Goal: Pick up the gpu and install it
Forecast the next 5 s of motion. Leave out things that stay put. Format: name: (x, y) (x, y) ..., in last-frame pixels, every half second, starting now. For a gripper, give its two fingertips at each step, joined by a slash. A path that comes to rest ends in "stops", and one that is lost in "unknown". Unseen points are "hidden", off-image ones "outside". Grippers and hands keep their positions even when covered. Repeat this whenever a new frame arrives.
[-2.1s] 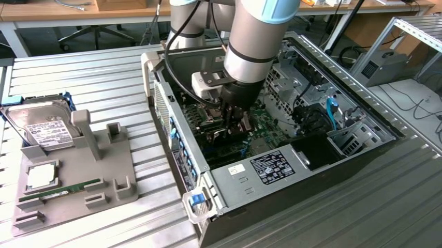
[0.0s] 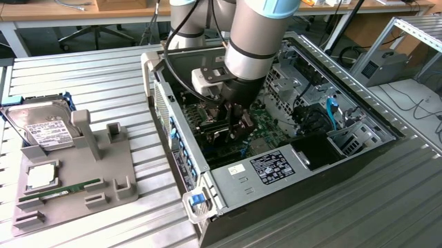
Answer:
gripper: (221, 118)/(231, 137) (222, 114)/(232, 133) (223, 110)/(232, 129) (223, 106)/(233, 126) (223, 105)/(233, 124) (225, 99)/(235, 118) (225, 98)/(235, 117) (225, 98)/(235, 117) (225, 98)/(235, 117) (229, 108)/(229, 109) (227, 111)/(227, 112)

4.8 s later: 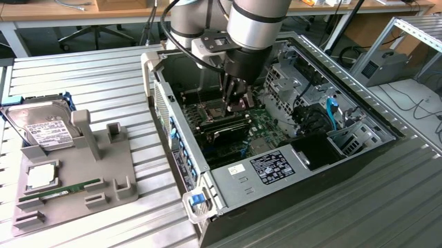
gripper: (227, 111)/(227, 111) (225, 112)/(225, 112) (224, 113)/(225, 114) (224, 115)/(224, 115) (224, 117)/(224, 117) (223, 119)/(223, 119) (223, 120)/(223, 120) stops

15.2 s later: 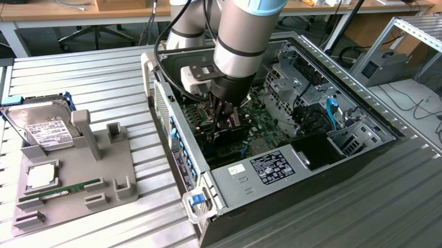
gripper: (218, 126)/(218, 126) (217, 126)/(218, 126) (217, 126)/(217, 126) (217, 126)/(217, 126) (217, 126)/(217, 126) (217, 125)/(217, 125) (218, 124)/(218, 124) (219, 122)/(219, 122) (221, 121)/(222, 121) (224, 119)/(224, 119) (225, 116)/(225, 116)

